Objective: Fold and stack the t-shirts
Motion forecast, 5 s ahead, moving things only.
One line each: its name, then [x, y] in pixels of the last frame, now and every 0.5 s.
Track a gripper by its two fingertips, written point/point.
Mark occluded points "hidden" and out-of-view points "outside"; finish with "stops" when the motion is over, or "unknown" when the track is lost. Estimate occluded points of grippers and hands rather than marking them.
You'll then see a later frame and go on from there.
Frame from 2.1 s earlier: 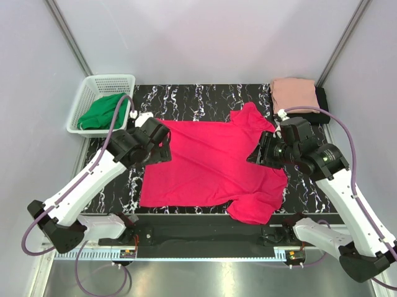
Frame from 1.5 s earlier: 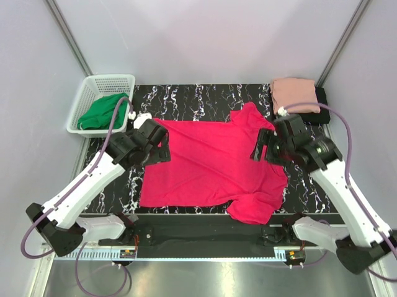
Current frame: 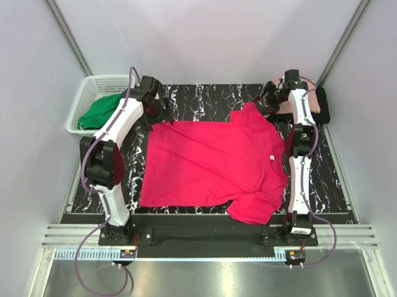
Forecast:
robot's left gripper: [154, 130]/[172, 124] [155, 129]/[173, 124] [155, 130]/[173, 125] [155, 131]/[173, 126] [155, 131]/[173, 126] [152, 123]/[169, 117] [153, 125]/[171, 119] [154, 125]/[171, 119] [154, 125]/[171, 119] [153, 125]/[170, 119] [156, 119]/[172, 112]
robot's right gripper: [251, 102]/[260, 112] [249, 98]/[256, 109] [251, 103]/[258, 113] [246, 106]/[253, 115] [246, 115]/[246, 115] [244, 113]/[246, 115] [248, 108]/[251, 111] [250, 107]/[252, 109] [250, 106]/[252, 109] [251, 108]/[251, 108] [251, 109]/[251, 109]

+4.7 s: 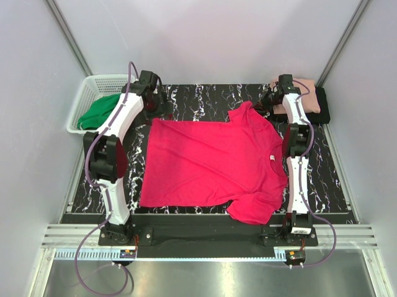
robot's left gripper: [152, 123]/[169, 118] [155, 126]/[170, 119] [149, 121]/[163, 113] [149, 125]/[163, 117] [149, 125]/[162, 118] [148, 127]/[160, 121] [151, 125]/[155, 123] [152, 124]/[154, 123] [153, 122]/[153, 122] [151, 113]/[151, 113] [149, 113]/[150, 113]
robot's right gripper: [251, 109]/[251, 109] [252, 107]/[252, 107] [253, 103]/[253, 103] [252, 104]/[252, 104] [252, 104]/[252, 104] [252, 104]/[252, 104] [252, 104]/[252, 104] [252, 104]/[252, 104] [253, 103]/[253, 103] [256, 96]/[256, 96] [257, 92]/[257, 92]

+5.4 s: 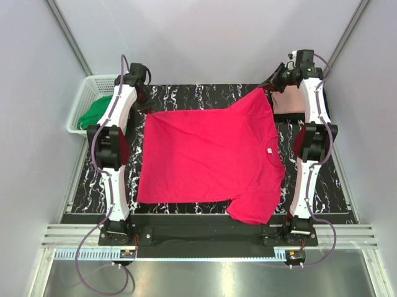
red t-shirt: [213, 156] [213, 155] [212, 155] [212, 153] [211, 151] [211, 152] [211, 156] [211, 160] [211, 163] [211, 167] [211, 169]
robot's left gripper: [148, 112]/[149, 112] [147, 112]/[147, 112] [145, 114]/[145, 114] [144, 109]/[144, 109] [145, 105]/[145, 105] [145, 109]/[145, 109] [146, 116]/[147, 116] [146, 121]/[146, 121] [147, 128]/[148, 128] [149, 140]/[149, 140] [150, 144]/[151, 144]
robot's right gripper: [260, 87]/[260, 87] [261, 86]/[261, 86] [262, 86]/[262, 86] [265, 84]/[265, 84] [266, 84]/[266, 84] [265, 86]/[265, 86] [262, 90]/[262, 90] [263, 100]/[263, 100] [262, 109]/[262, 109] [260, 122]/[260, 122] [260, 134]/[260, 134]

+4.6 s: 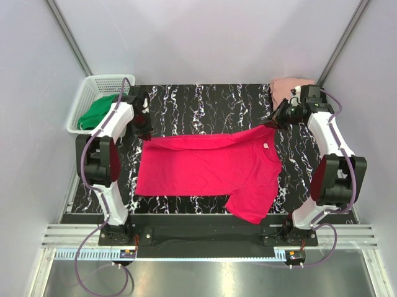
red t-shirt: [211, 168] [211, 169] [211, 169] [211, 168] [211, 163] [211, 160] [211, 158] [211, 156] [212, 154] [212, 154] [211, 160]
robot's left gripper: [150, 140]/[150, 140] [150, 146]/[151, 146] [150, 151]/[150, 151] [146, 136]/[147, 136] [138, 125]/[138, 125] [140, 126]/[141, 126] [145, 120]/[145, 120] [150, 114]/[151, 114] [150, 111]/[151, 111] [150, 110]/[150, 110] [146, 120]/[146, 120]
robot's right gripper: [261, 124]/[261, 124] [261, 136]/[261, 136] [261, 146]/[261, 146] [264, 132]/[264, 132] [268, 116]/[268, 116] [268, 108]/[268, 108] [267, 104]/[267, 104] [266, 97]/[266, 97] [265, 90]/[265, 90] [265, 90]/[265, 90] [266, 100]/[266, 100]

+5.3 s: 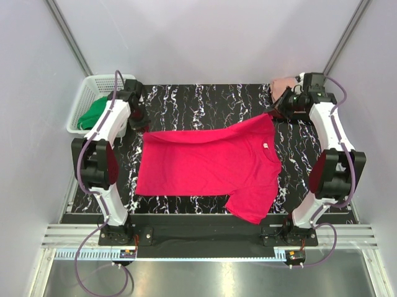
red t-shirt: [211, 165] [211, 168] [211, 169] [211, 169] [211, 169] [211, 161] [212, 156] [211, 153] [211, 156] [211, 159] [211, 164]
robot's left gripper: [146, 131]/[147, 131] [147, 139]/[147, 139] [148, 147]/[148, 147] [148, 150]/[149, 150] [148, 138]/[148, 138] [152, 113]/[152, 112] [149, 108]/[149, 108] [148, 108]/[148, 108] [148, 120]/[148, 120] [145, 123]/[145, 123] [148, 128]/[148, 128]
robot's right gripper: [266, 112]/[266, 112] [263, 130]/[263, 130] [263, 140]/[263, 140] [263, 145]/[263, 145] [263, 136]/[263, 136] [263, 105]/[263, 105] [262, 91]/[262, 91] [261, 88]/[261, 88] [260, 96]/[260, 96] [260, 99]/[260, 99] [259, 115]/[259, 115]

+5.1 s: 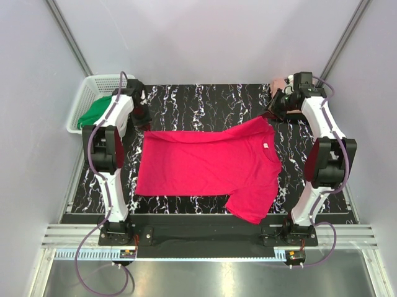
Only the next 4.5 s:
robot's left gripper: [149, 131]/[149, 130] [149, 141]/[150, 141] [146, 142]/[147, 142] [142, 146]/[151, 144] [140, 140]/[150, 137] [144, 134]/[154, 132] [150, 134]/[159, 131] [150, 137]/[159, 134] stops
robot's right gripper: [259, 116]/[259, 116] [259, 130]/[259, 130] [260, 138]/[260, 138] [261, 142]/[261, 142] [266, 133]/[267, 134] [258, 131]/[259, 132] [254, 146]/[257, 148] [255, 149]/[260, 153] [257, 151]/[263, 155] [261, 151]/[266, 155]

